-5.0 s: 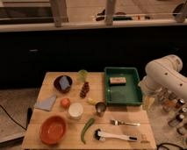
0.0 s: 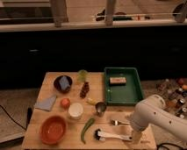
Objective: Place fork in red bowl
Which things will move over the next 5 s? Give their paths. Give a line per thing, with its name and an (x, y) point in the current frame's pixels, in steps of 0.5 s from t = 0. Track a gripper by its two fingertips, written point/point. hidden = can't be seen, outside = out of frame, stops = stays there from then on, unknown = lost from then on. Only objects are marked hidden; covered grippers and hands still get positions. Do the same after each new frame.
metal fork: (125, 123) (125, 123) (125, 123) (125, 123) (125, 123) (125, 123) (125, 123) (125, 121) (126, 121) (128, 121) (130, 121)
robot's right gripper: (135, 144)/(127, 120) (134, 144)/(127, 121) (134, 143)/(126, 120) (132, 140)/(125, 118) (131, 136)/(124, 115) (128, 133)/(122, 113) (125, 131)/(121, 116) (124, 125)/(123, 123) (124, 125)/(124, 124) (124, 125)/(124, 124) (126, 124)/(126, 123)

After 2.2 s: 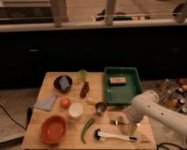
metal fork: (125, 123) (125, 123) (125, 122) (125, 121) (127, 121) (129, 121) (127, 121) (121, 121) (114, 121) (108, 122) (101, 122)
robot's right gripper: (130, 135)/(123, 114) (127, 133)/(121, 113) (124, 128)/(122, 119) (124, 124)/(123, 123) (124, 125)/(124, 124) (124, 125)/(124, 124) (128, 123)/(127, 122) (128, 122)/(127, 121) (124, 121)/(124, 120) (120, 120)/(119, 119) (111, 118)/(110, 117)

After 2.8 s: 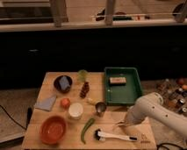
metal fork: (130, 121) (123, 121) (117, 121) (110, 122) (104, 122) (97, 122) (91, 123) (85, 123) (78, 123) (72, 124) (65, 124)
robot's right gripper: (126, 124)/(126, 123) (128, 122)/(127, 121) (127, 122)/(127, 120) (121, 120)/(120, 118) (113, 119)/(112, 117) (106, 118)/(105, 116) (98, 120)/(97, 119) (90, 121)/(89, 119) (82, 122)/(81, 121) (77, 123)/(76, 122) (70, 125)/(69, 124)

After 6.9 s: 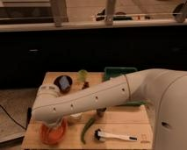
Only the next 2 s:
metal fork: (51, 125) (49, 124) (49, 124) (50, 126) (54, 130)
robot's right gripper: (54, 129)/(53, 128) (50, 129)/(49, 128) (50, 130)/(44, 128) (56, 133)/(36, 127) (58, 134)/(35, 127)

